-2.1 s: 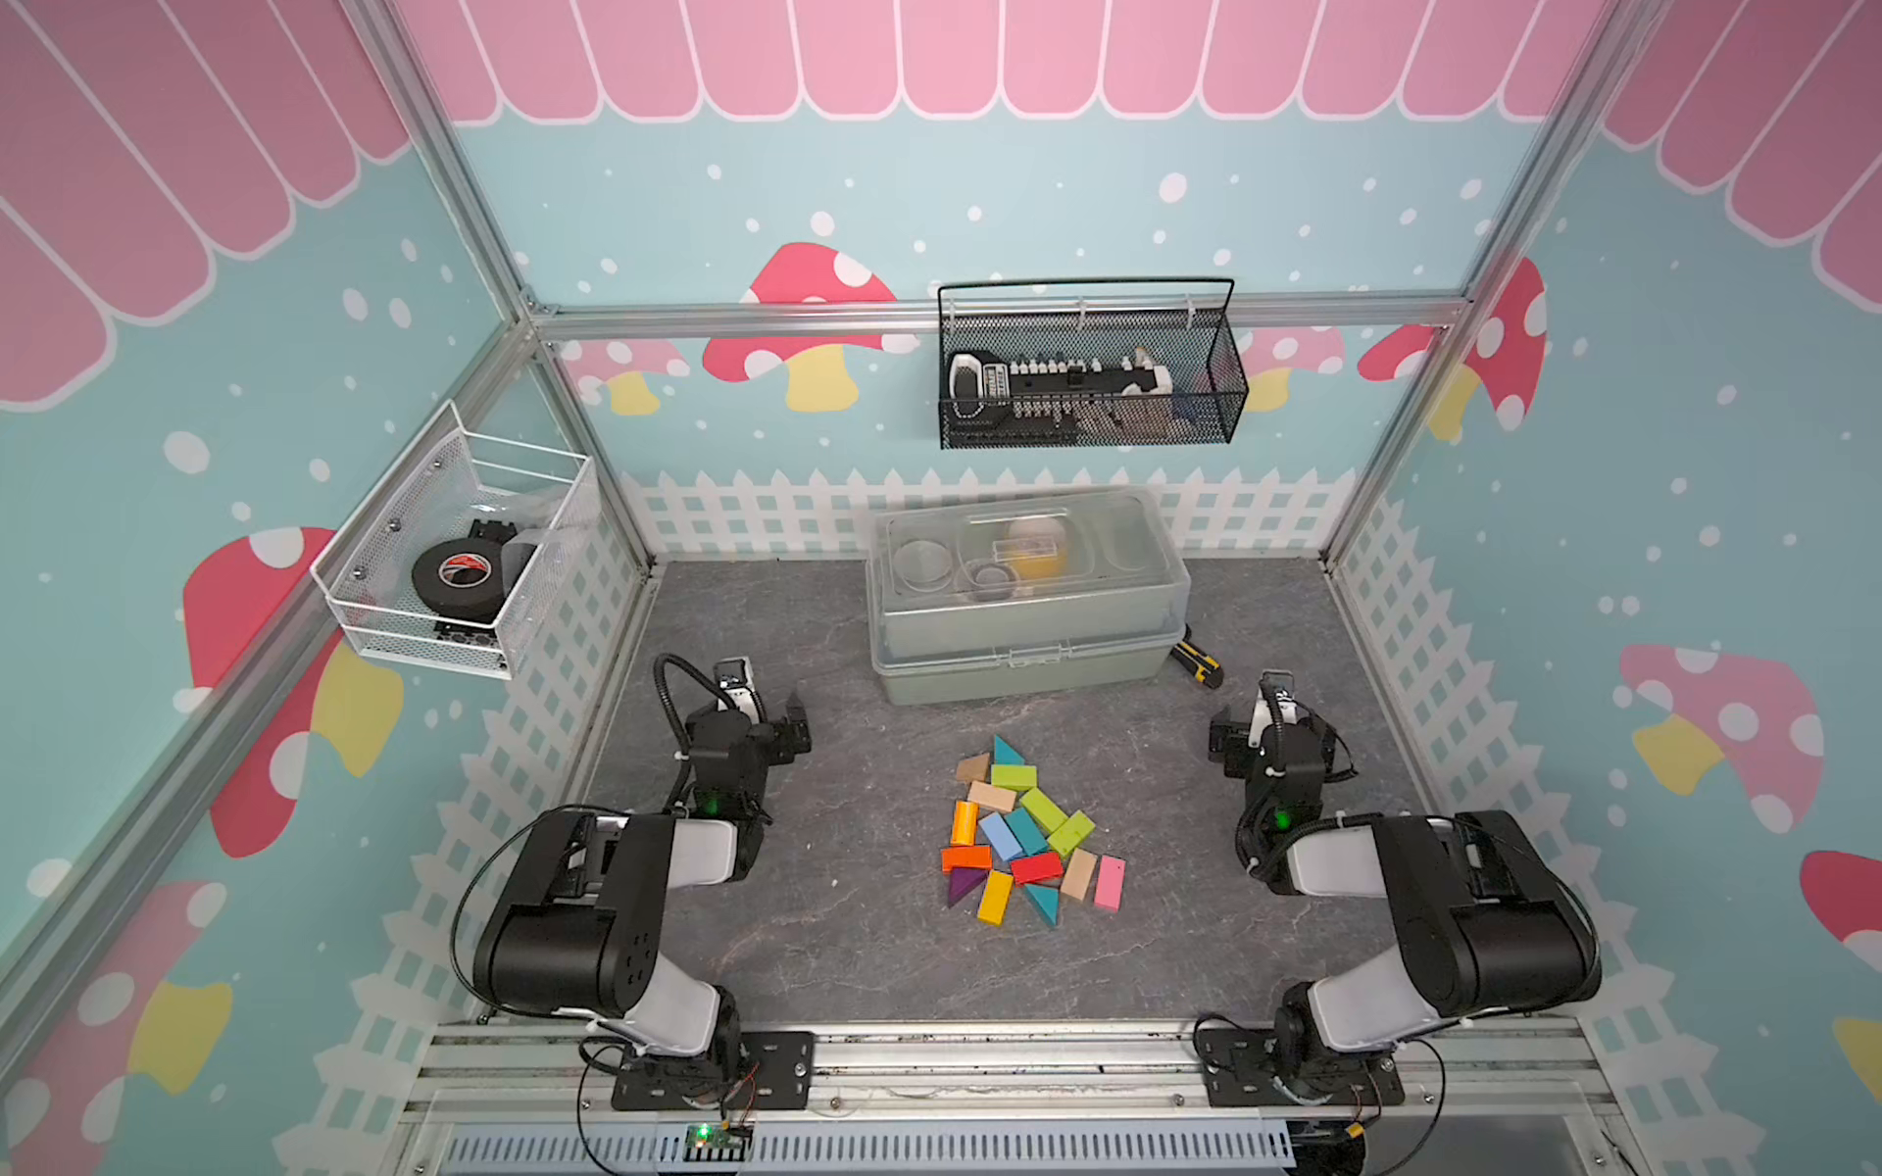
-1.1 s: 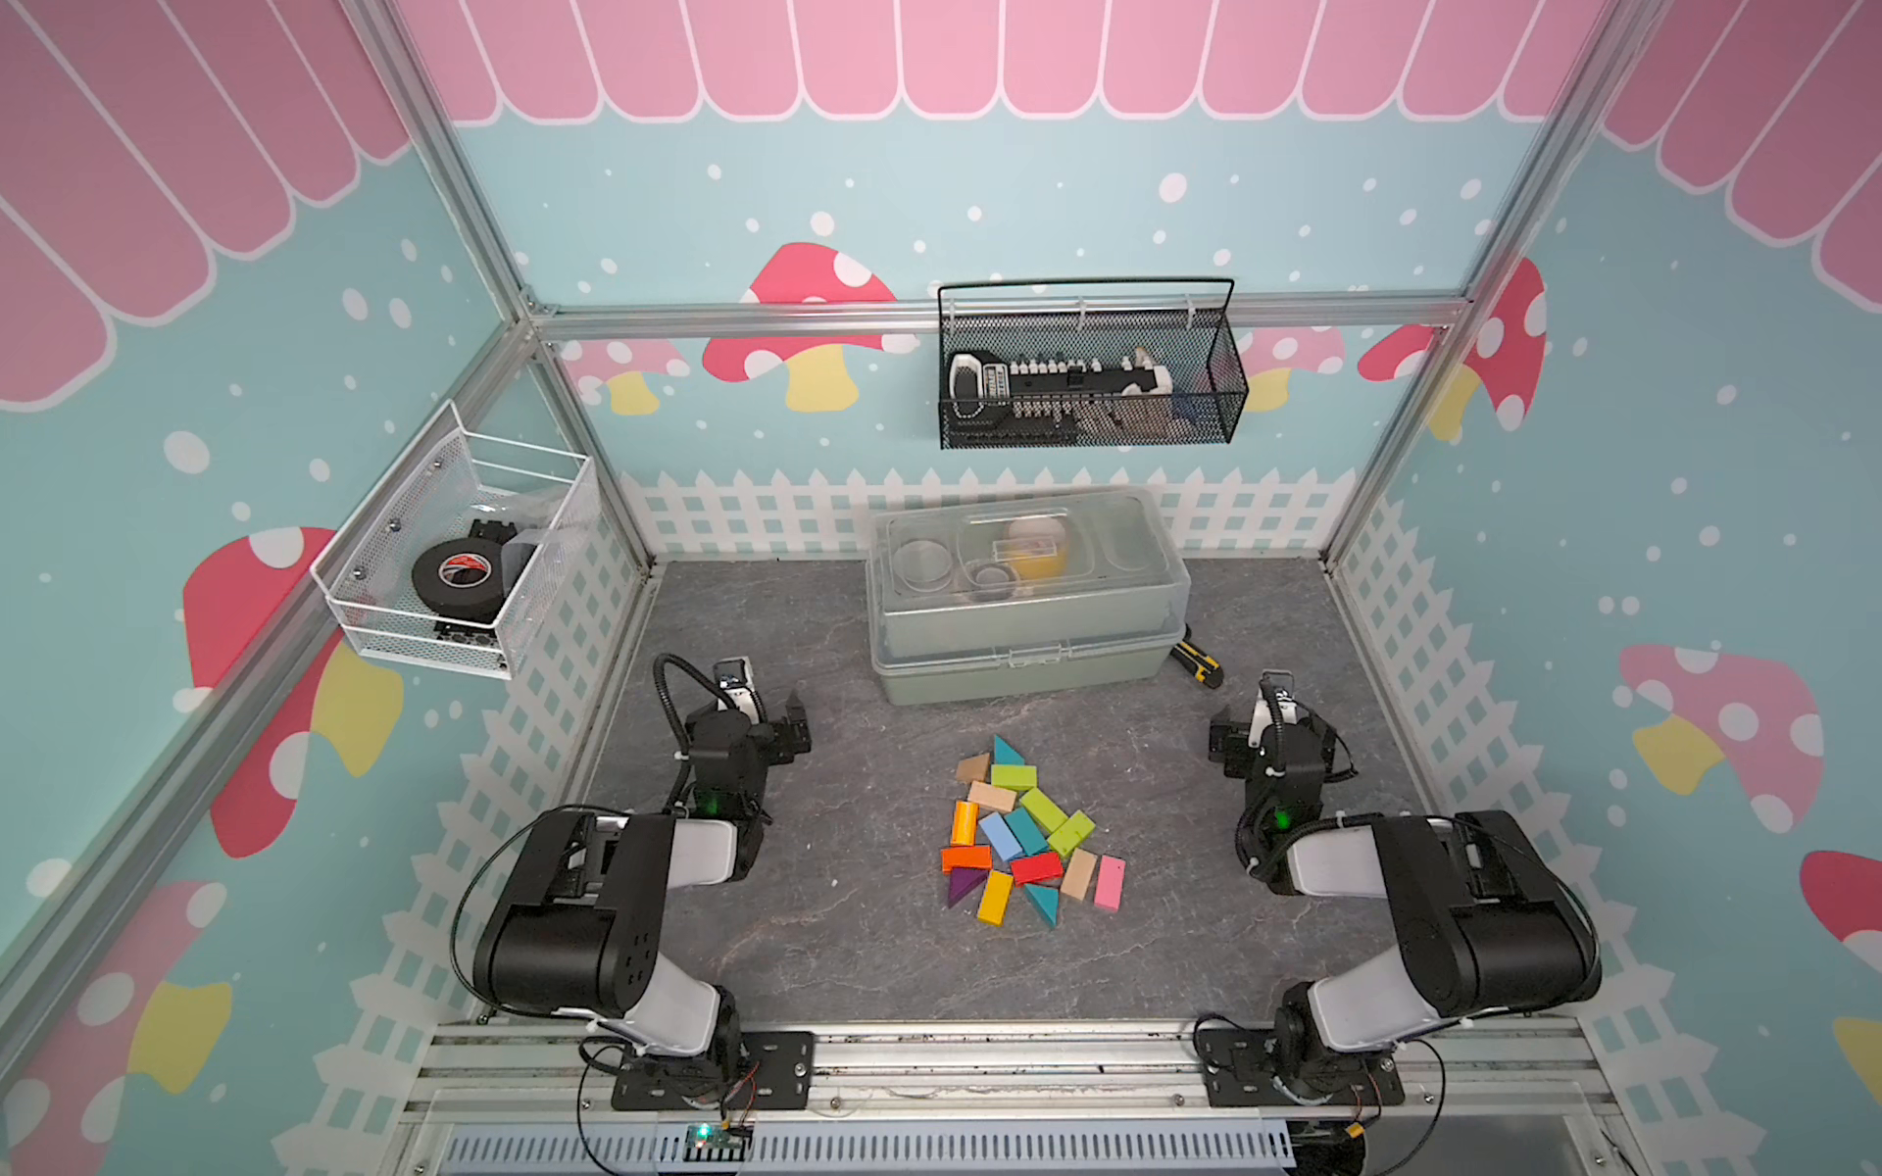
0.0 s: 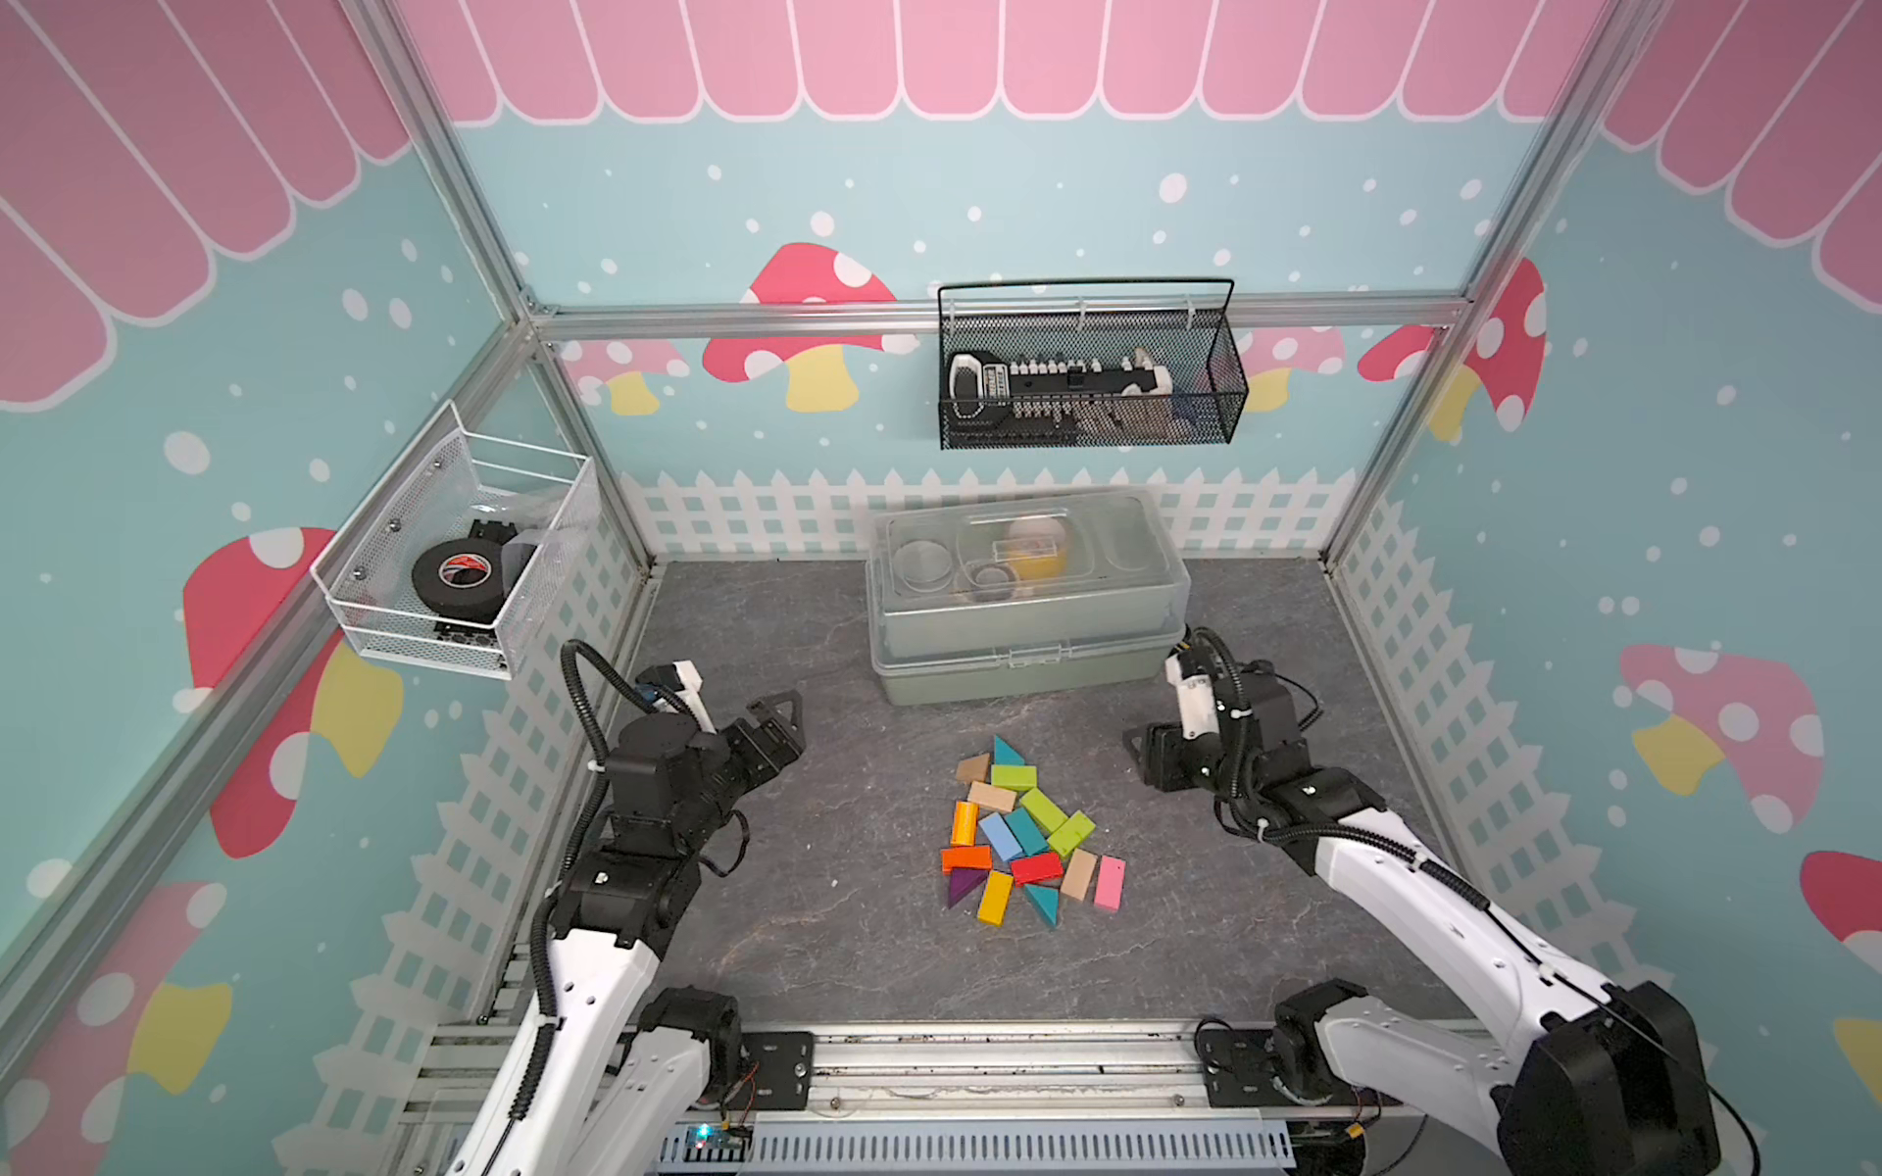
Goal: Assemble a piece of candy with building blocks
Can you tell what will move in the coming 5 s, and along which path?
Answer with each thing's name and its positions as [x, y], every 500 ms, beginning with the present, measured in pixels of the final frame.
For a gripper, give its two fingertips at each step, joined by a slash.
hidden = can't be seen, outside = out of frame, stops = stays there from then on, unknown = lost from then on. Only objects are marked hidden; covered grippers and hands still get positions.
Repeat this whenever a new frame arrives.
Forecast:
lime green rectangular block: [1070, 832] [1070, 832] [1070, 832] [1070, 832] hidden hidden hidden hidden hidden [1132, 767] hidden
robot's left gripper: [743, 728]/[797, 697] [740, 760]/[801, 737] [742, 763]/[804, 741] [742, 764]/[804, 742] [743, 764]/[804, 742] [743, 765]/[805, 742] [747, 765]/[807, 743] stops
robot's right gripper: [1127, 735]/[1168, 731] [1060, 833]/[1107, 809] [1053, 852]/[1098, 821] [1055, 844]/[1097, 817] [1060, 842]/[1098, 819] [1081, 812]/[1117, 796] [1113, 765]/[1153, 763] [1112, 768]/[1154, 768] [1112, 769]/[1167, 770] [1133, 804]/[1183, 805] [1092, 872]/[1138, 868]

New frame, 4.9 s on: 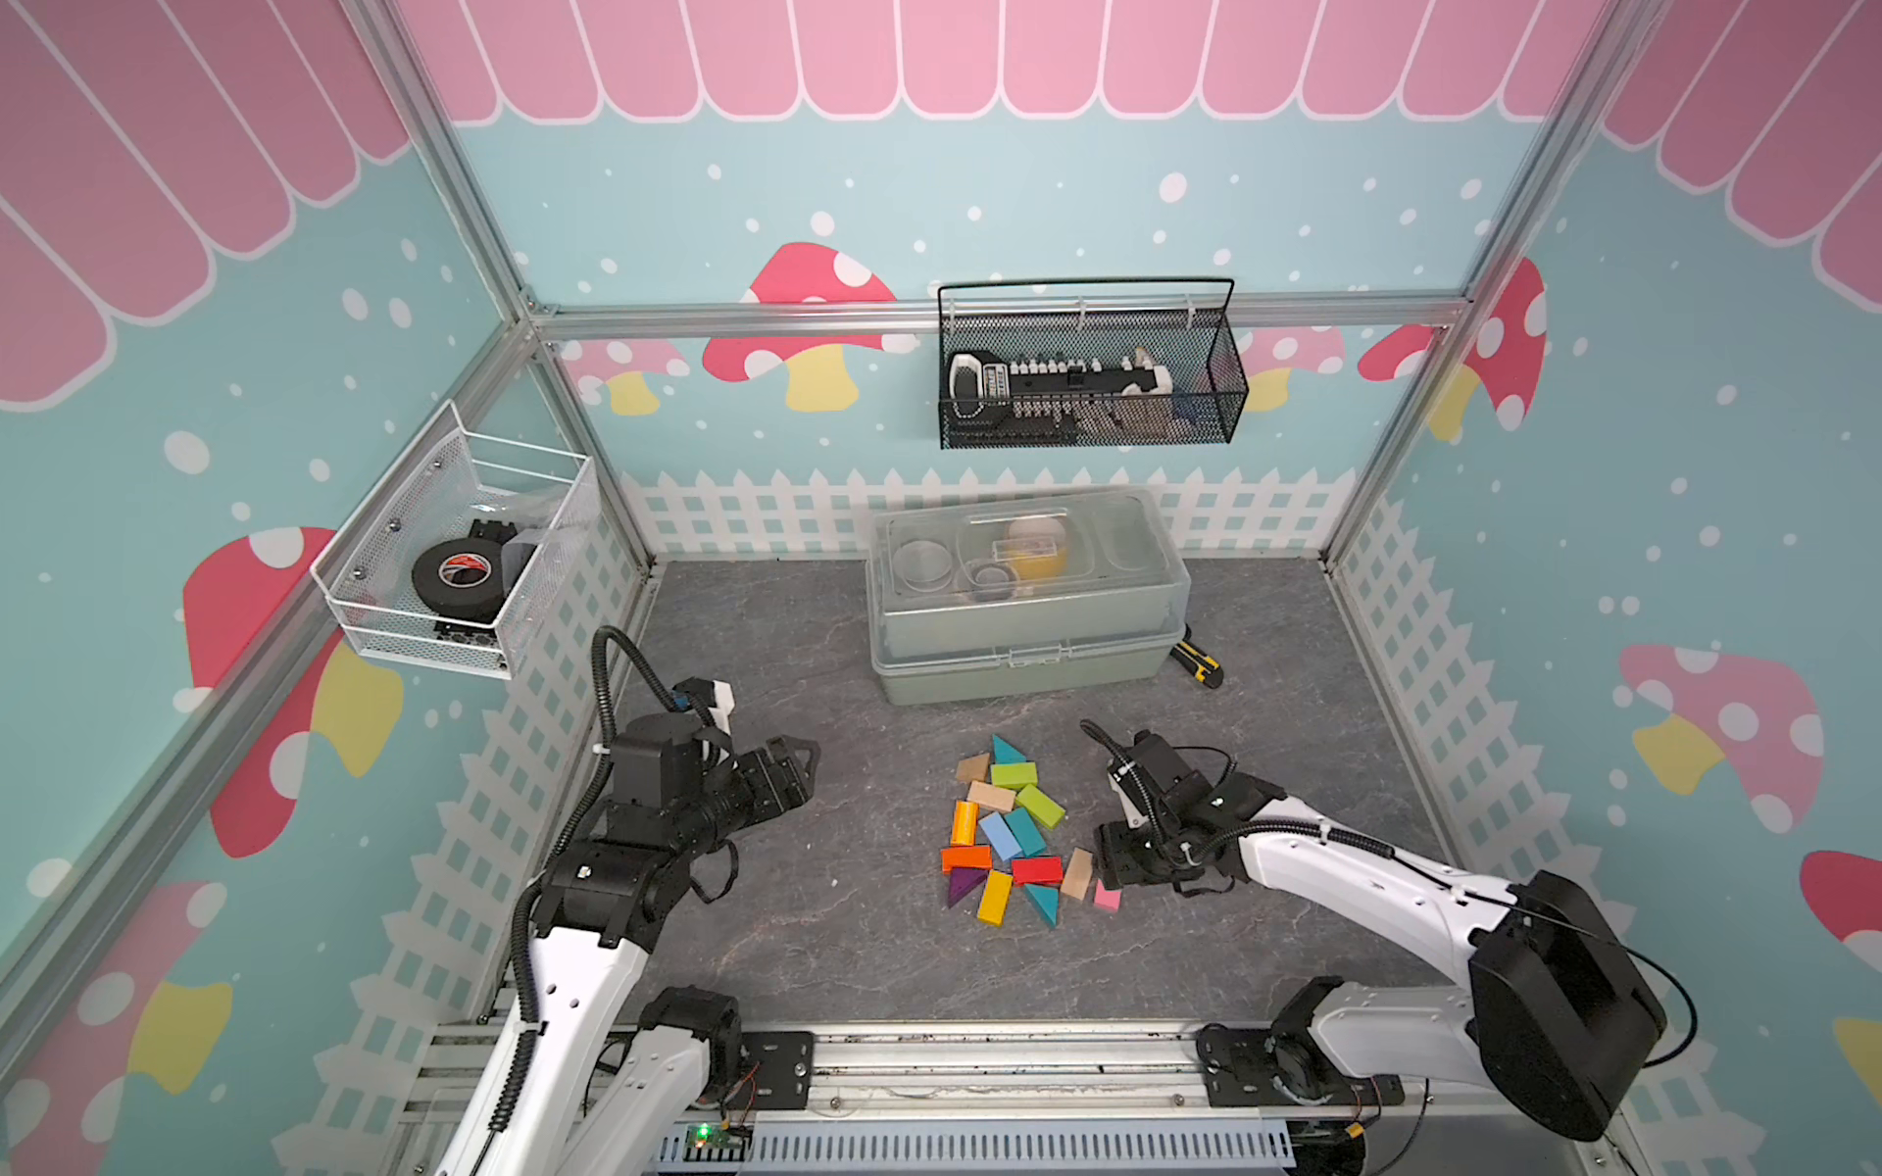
pink rectangular block: [1109, 882] [1112, 885] [1141, 870] [1210, 793] [1209, 768] [1188, 770] stops
robot's left gripper: [760, 769]/[816, 749] [761, 769]/[818, 749] [813, 776]/[863, 767] [941, 779]/[993, 793] [847, 774]/[907, 793] [827, 786]/[889, 806] stops
robot's right gripper: [1096, 865]/[1144, 861] [1097, 879]/[1133, 874] [1124, 858]/[1143, 856] [1202, 772]/[1220, 776] [1205, 750]/[1220, 761] [1178, 741]/[1209, 778] [1181, 708]/[1227, 712] [1174, 753]/[1195, 714] [1182, 767]/[1180, 718] stops

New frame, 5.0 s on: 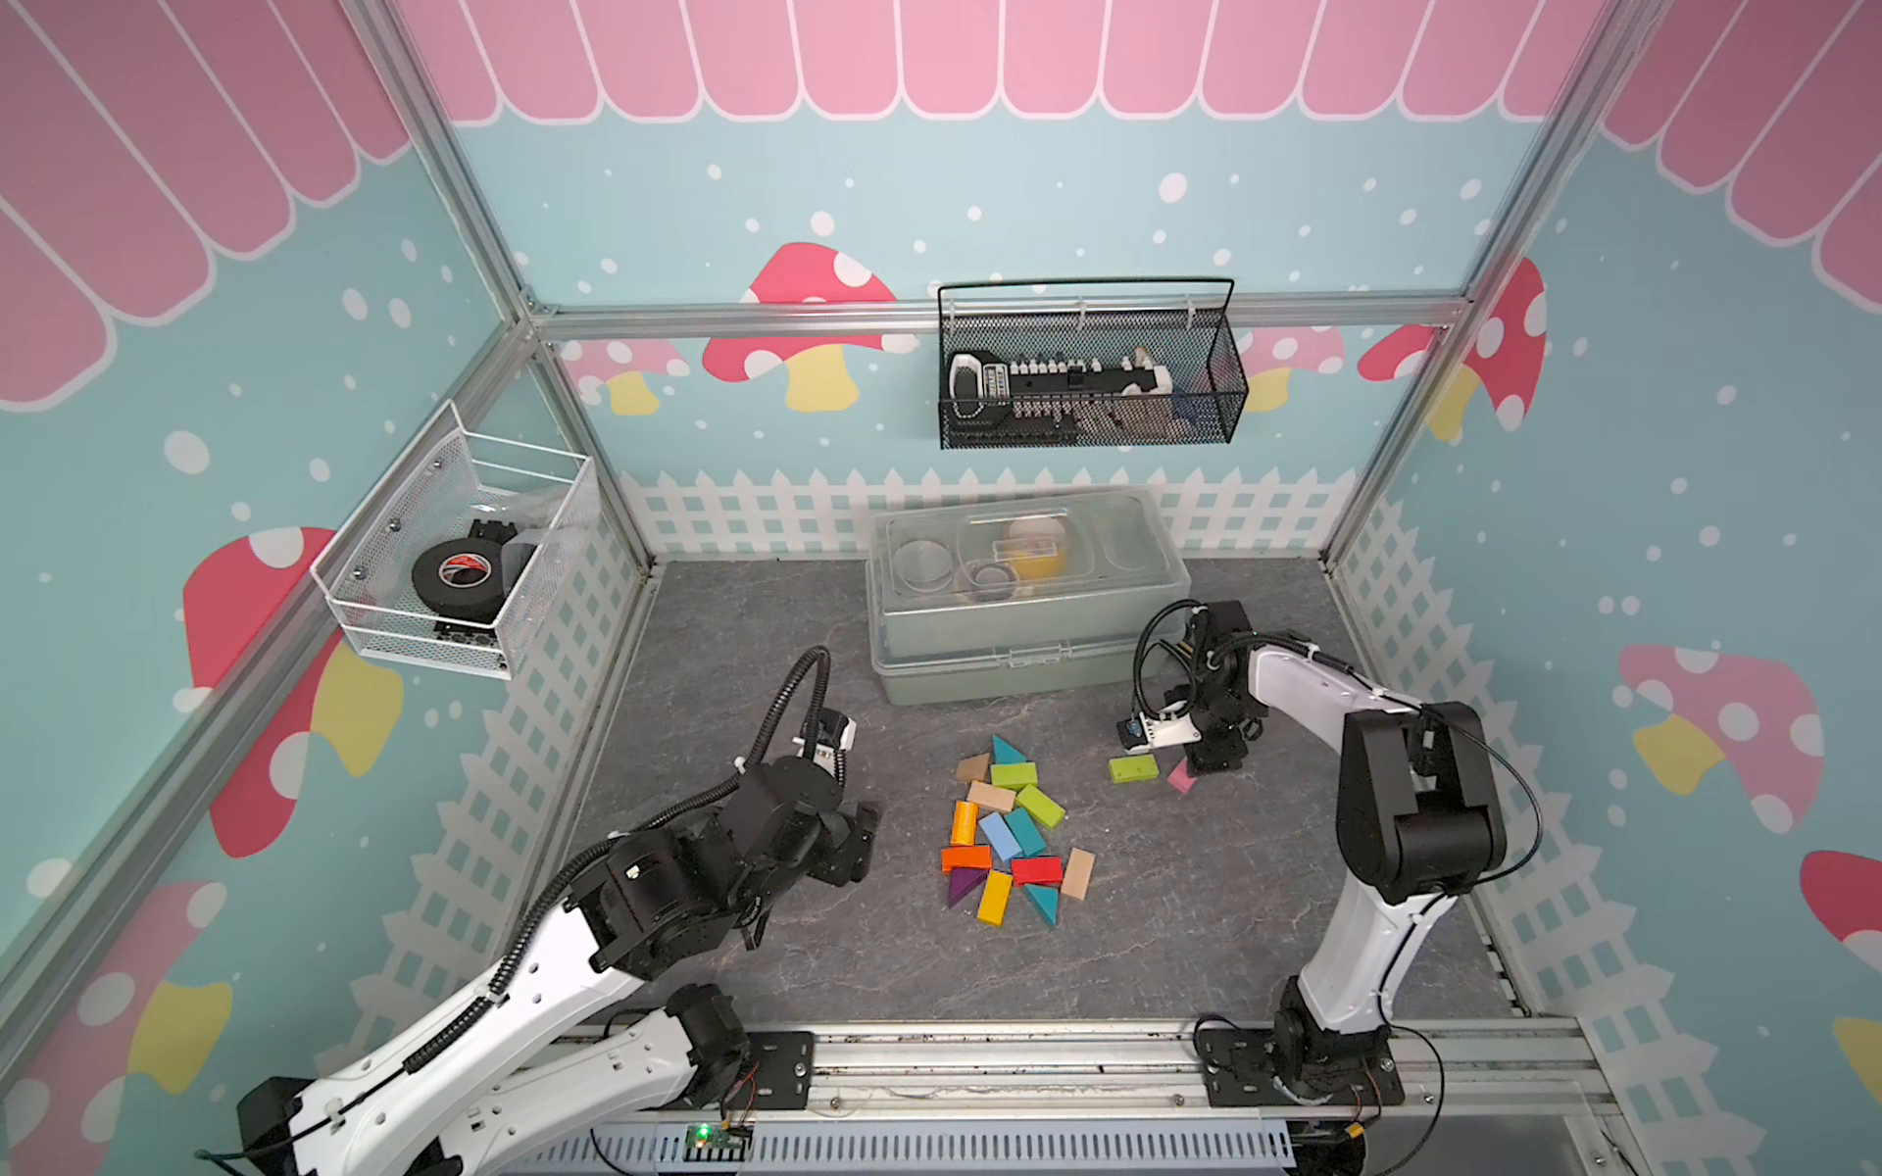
robot's left gripper: [817, 787]/[881, 810] [816, 787]/[880, 809] [813, 787]/[877, 809] [813, 787]/[877, 809] [815, 788]/[879, 810] [815, 788]/[879, 810] [815, 788]/[880, 811] [815, 788]/[880, 811] [886, 795]/[945, 819] [1081, 830]/[1129, 856] [1075, 842]/[1120, 864]
robot's right gripper: [1193, 774]/[1177, 727] [1197, 773]/[1184, 731] [1201, 787]/[1186, 744] [1196, 787]/[1185, 757] [1188, 778]/[1181, 758] [1183, 776]/[1176, 757] [1179, 778]/[1170, 755] [1181, 781]/[1171, 732] [1193, 718]/[1233, 694] [1242, 785]/[1279, 800] [1238, 810]/[1272, 826]

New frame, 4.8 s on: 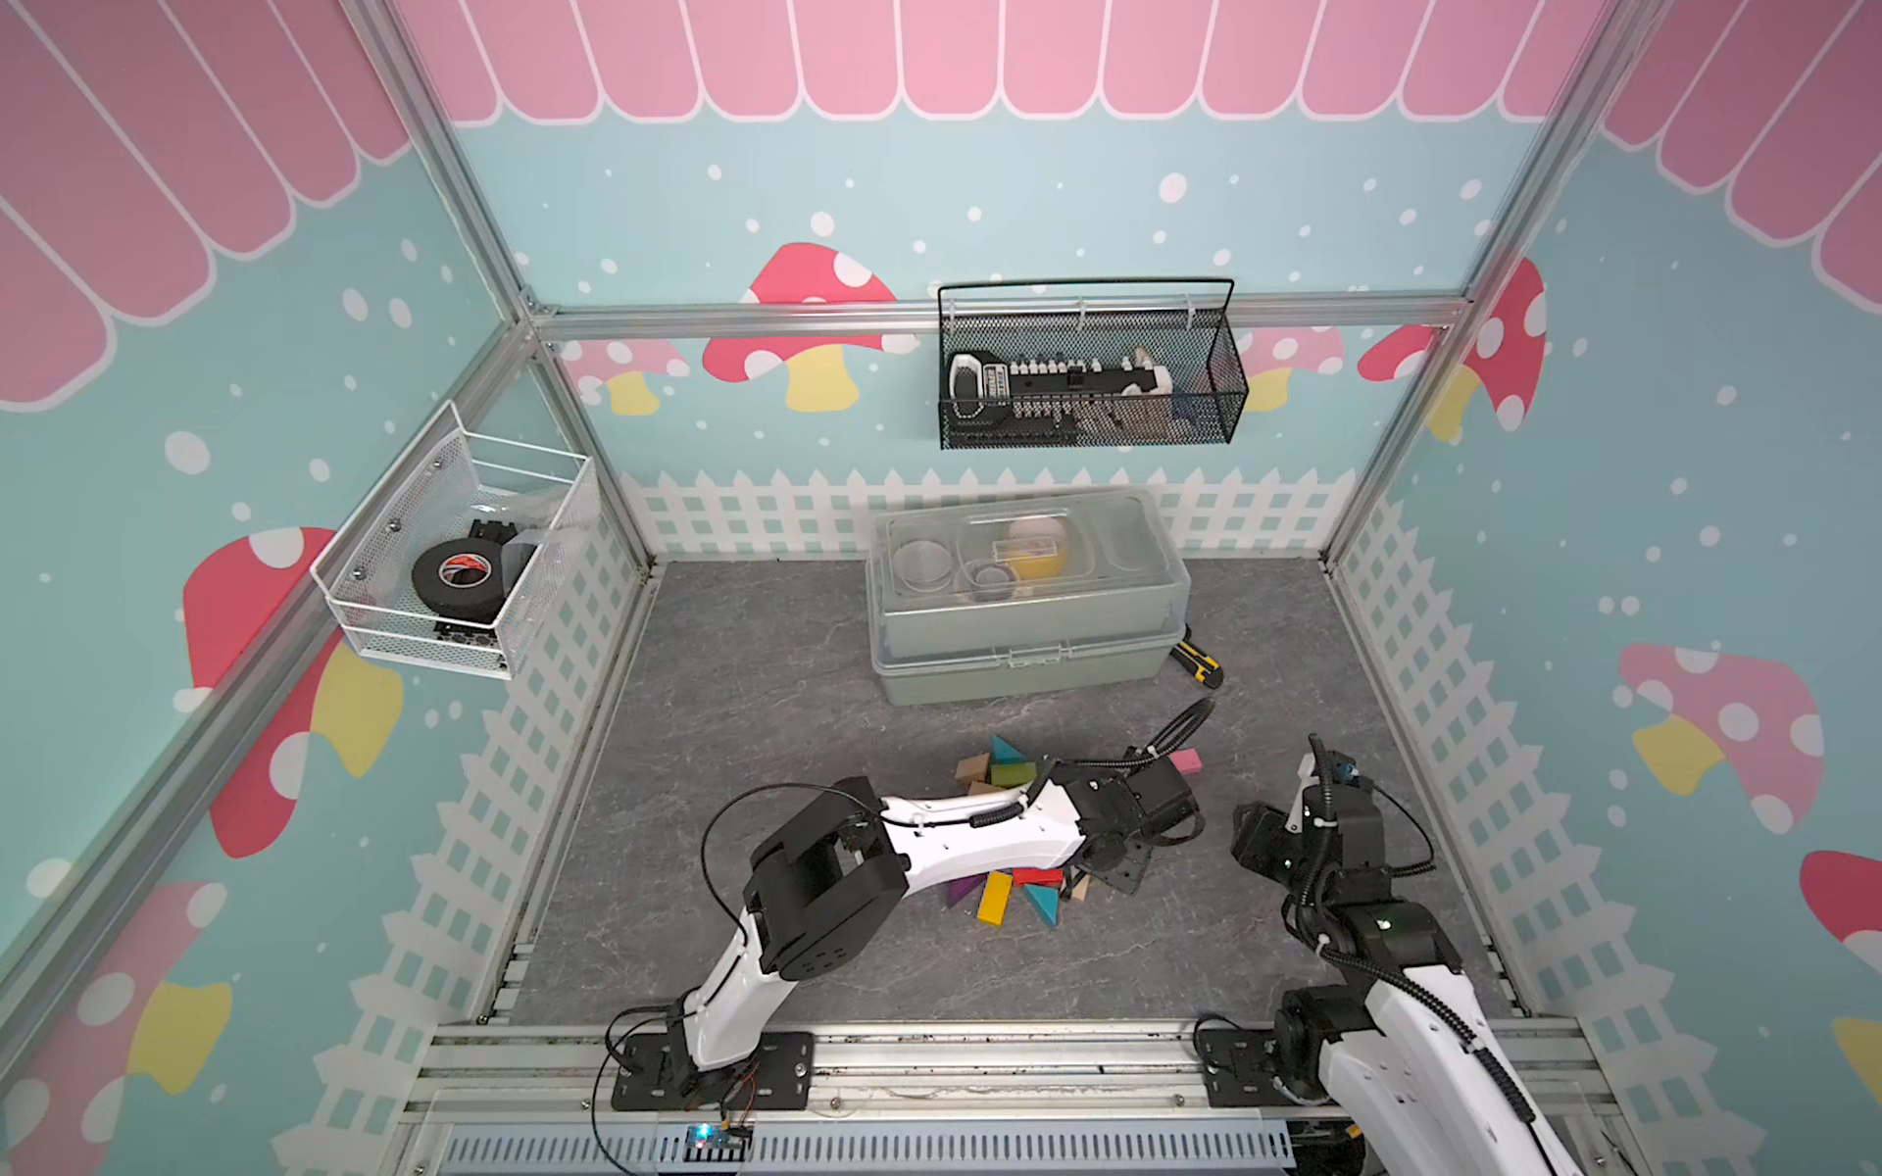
plain wooden rectangular block: [1079, 873] [1079, 873] hidden hidden hidden hidden hidden hidden [1188, 806] hidden [1188, 806]
robot's left gripper: [1084, 840]/[1130, 863] [1067, 850]/[1109, 870] [1075, 865]/[1110, 883] [1105, 857]/[1122, 868] [1178, 806]/[1191, 821] [1195, 791]/[1205, 807] [1194, 789]/[1207, 816] [1202, 782]/[1219, 818] [1072, 748]/[1102, 776] [885, 785]/[937, 810] [846, 797]/[901, 821]
robot's right gripper: [1239, 809]/[1274, 826] [1237, 809]/[1267, 823] [1236, 810]/[1263, 822] [1237, 813]/[1262, 824] [1259, 811]/[1280, 823] [1263, 813]/[1284, 825] [1262, 815]/[1283, 826] [1261, 815]/[1282, 827] [1221, 818]/[1244, 827] [1087, 788]/[1117, 777] [1041, 815]/[1064, 792]

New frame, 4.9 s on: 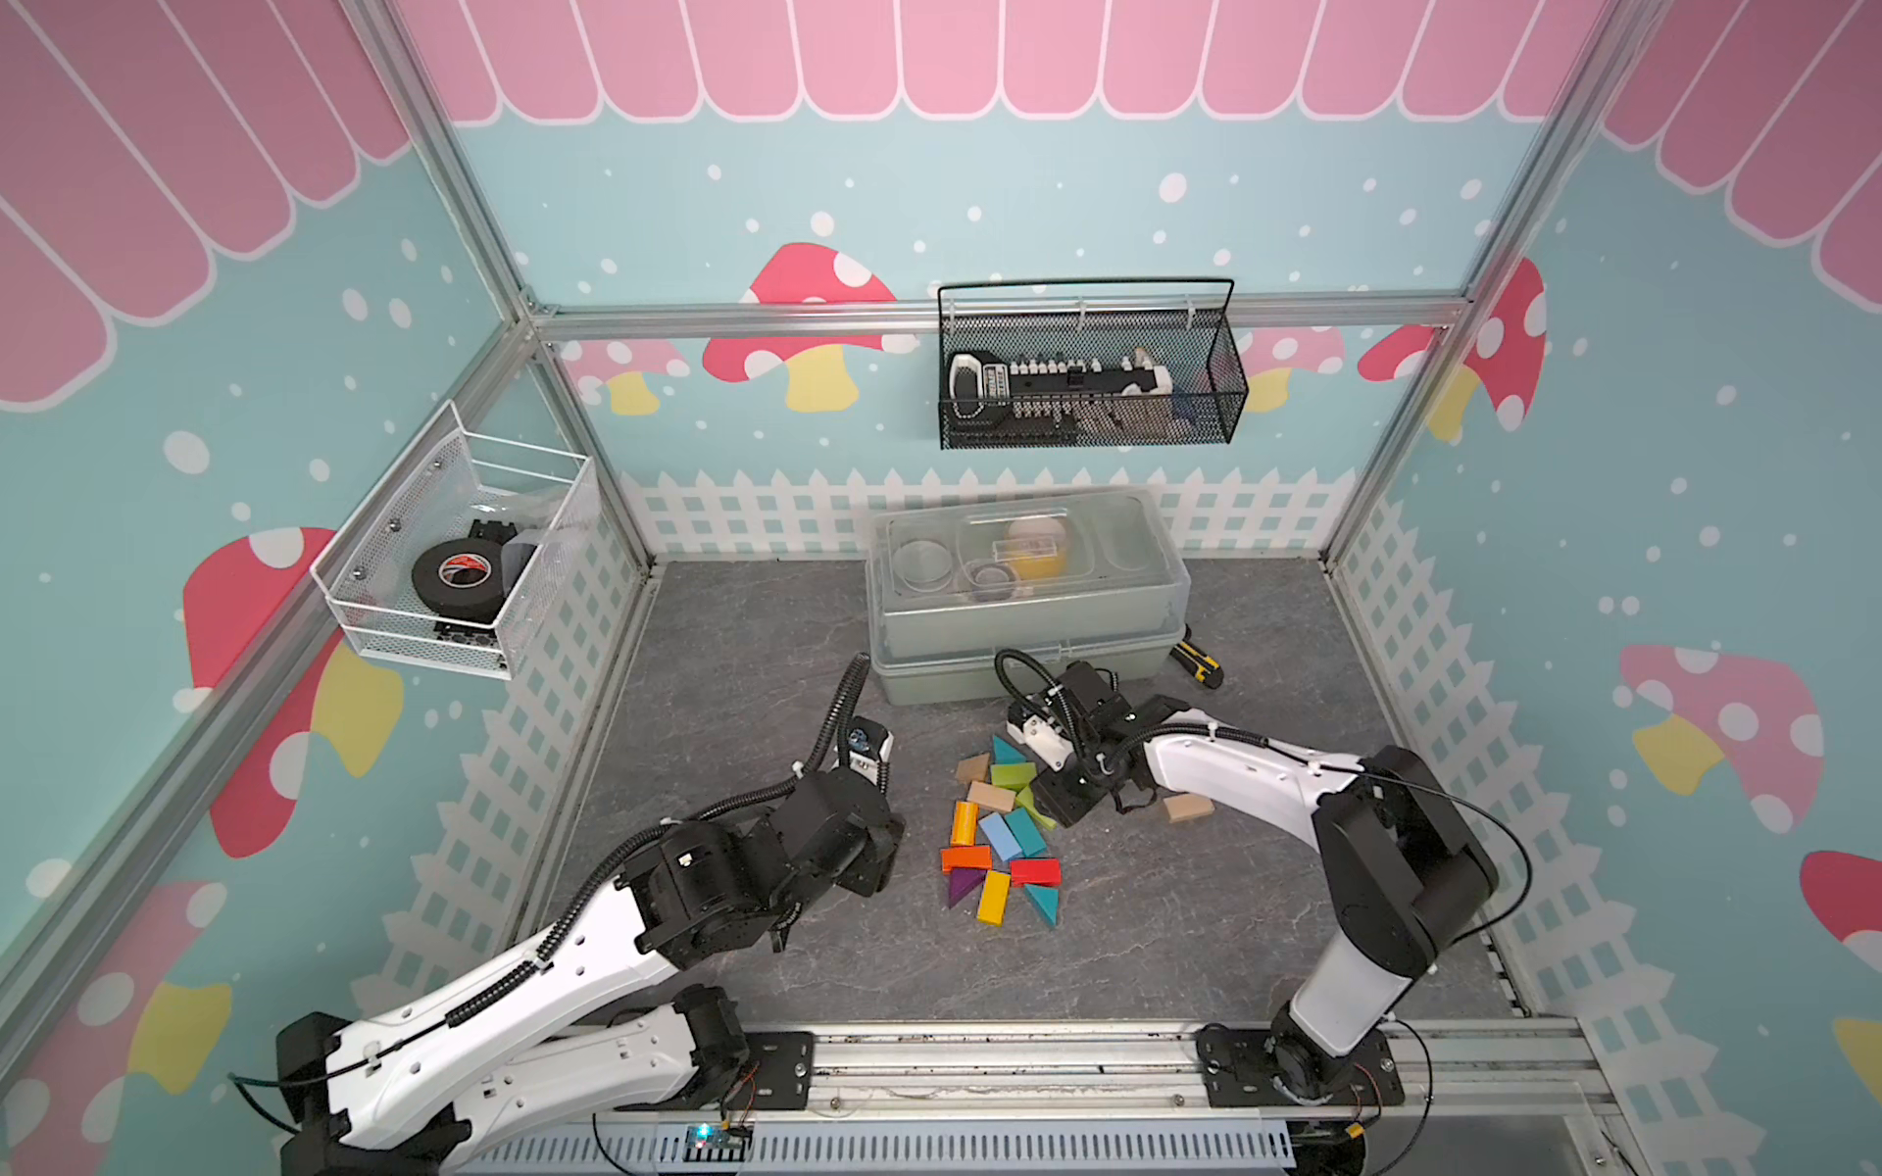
lime green rectangular block: [1041, 808] hidden hidden [1086, 813] [1127, 813] stops
robot's left gripper: [846, 797]/[901, 821] [846, 797]/[901, 822] [846, 797]/[901, 822] [857, 810]/[911, 840] [858, 812]/[912, 842] [861, 814]/[915, 844] [861, 814]/[915, 845] [862, 815]/[916, 846] [864, 816]/[918, 847] [941, 820]/[993, 837] [980, 787]/[1030, 804]
robot's right gripper: [1040, 807]/[1065, 784] [1043, 820]/[1062, 800] [1047, 820]/[1056, 805] [1099, 826]/[1100, 807] [1136, 825]/[1133, 806] [1141, 825]/[1138, 806] [1147, 821]/[1143, 801] [1150, 820]/[1146, 795] [1135, 795]/[1136, 762] [1139, 776]/[1173, 753] [1147, 789]/[1181, 774]

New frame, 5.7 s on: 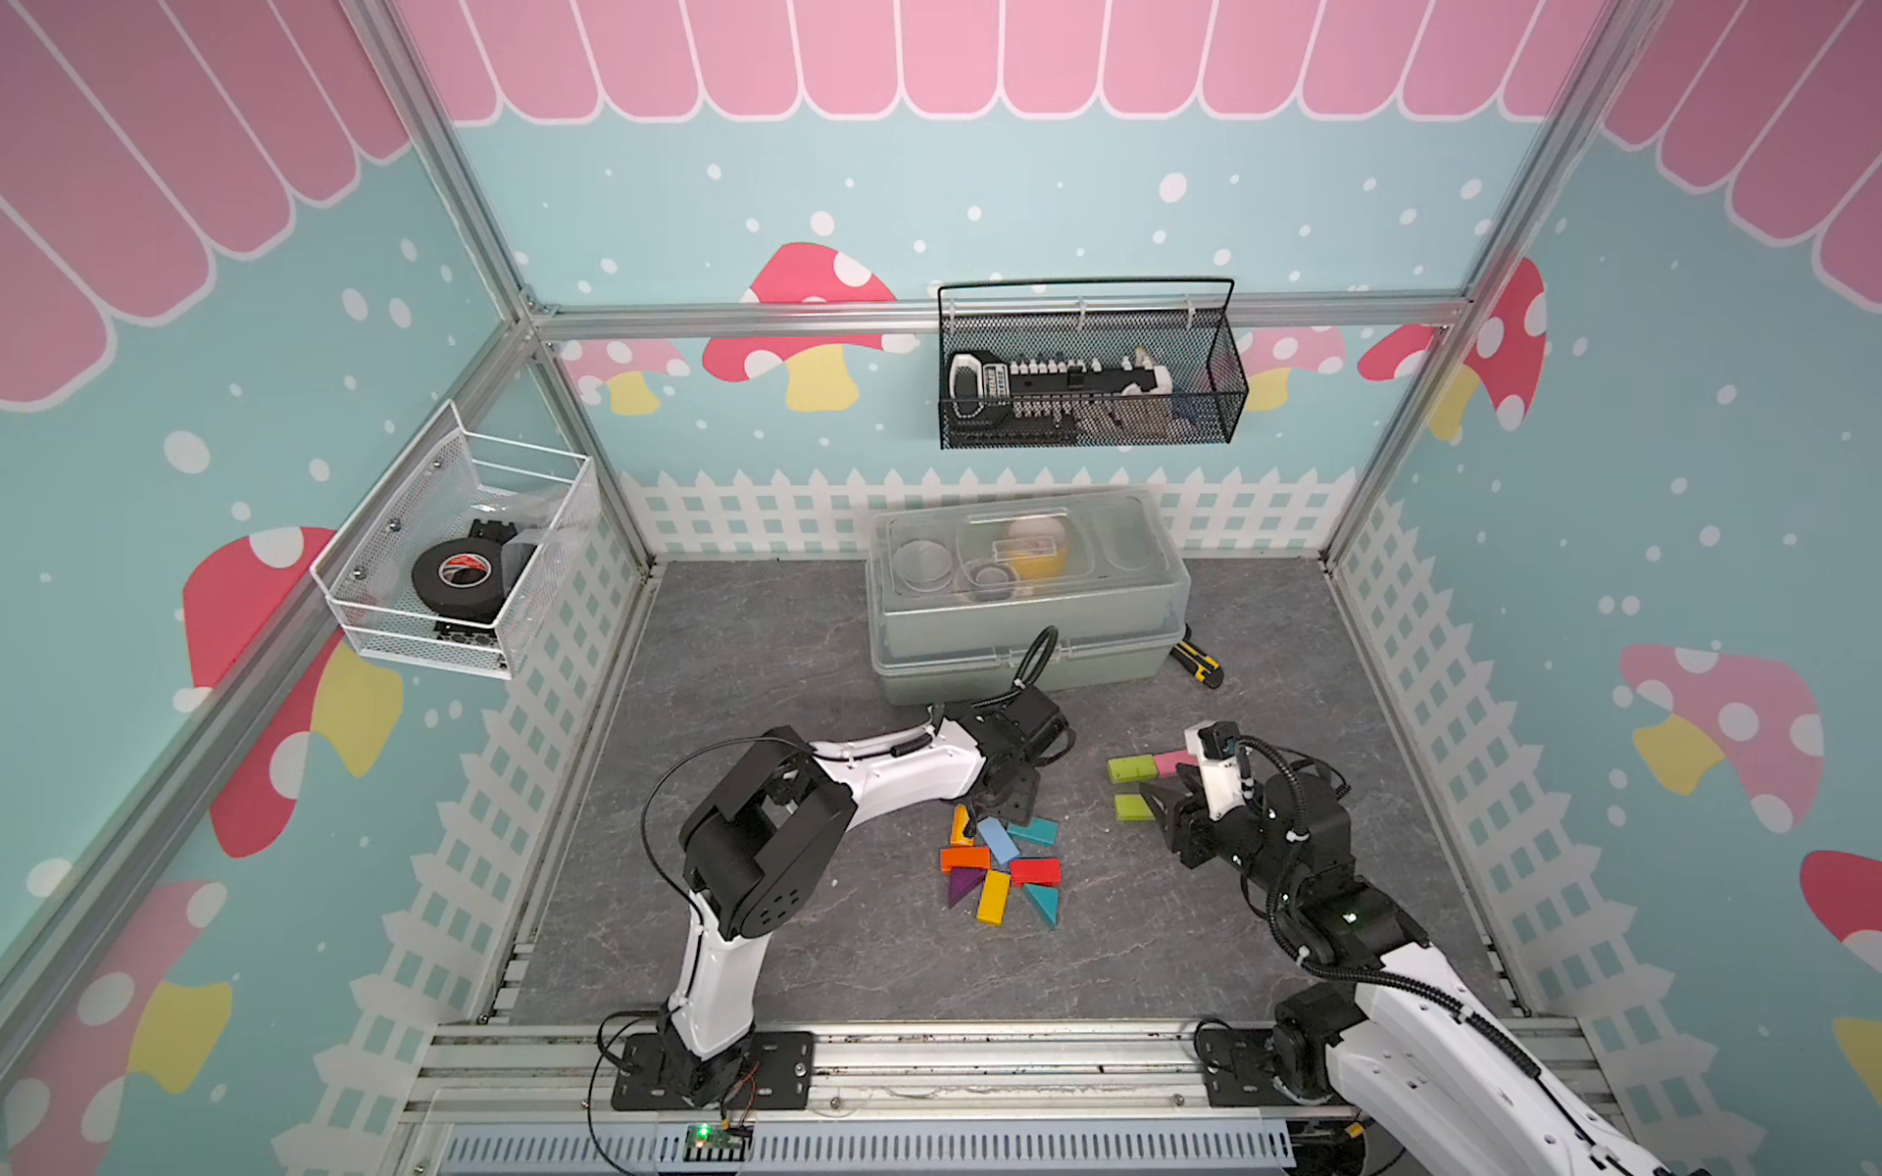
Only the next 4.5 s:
robot's left gripper: [971, 788]/[1019, 802] [977, 789]/[1018, 801] [991, 792]/[1033, 804] [1127, 831]/[1174, 842] [1160, 857]/[1207, 860] [1180, 849]/[1226, 851] [1178, 837]/[1223, 838] [1177, 837]/[1226, 838] [1175, 838]/[1229, 838] [1158, 842]/[1213, 846]
robot's right gripper: [1142, 785]/[1175, 771] [1141, 787]/[1173, 772] [1156, 788]/[1190, 778] [1268, 780]/[1307, 792] [1325, 769]/[1363, 790] [1330, 762]/[1365, 784] stops

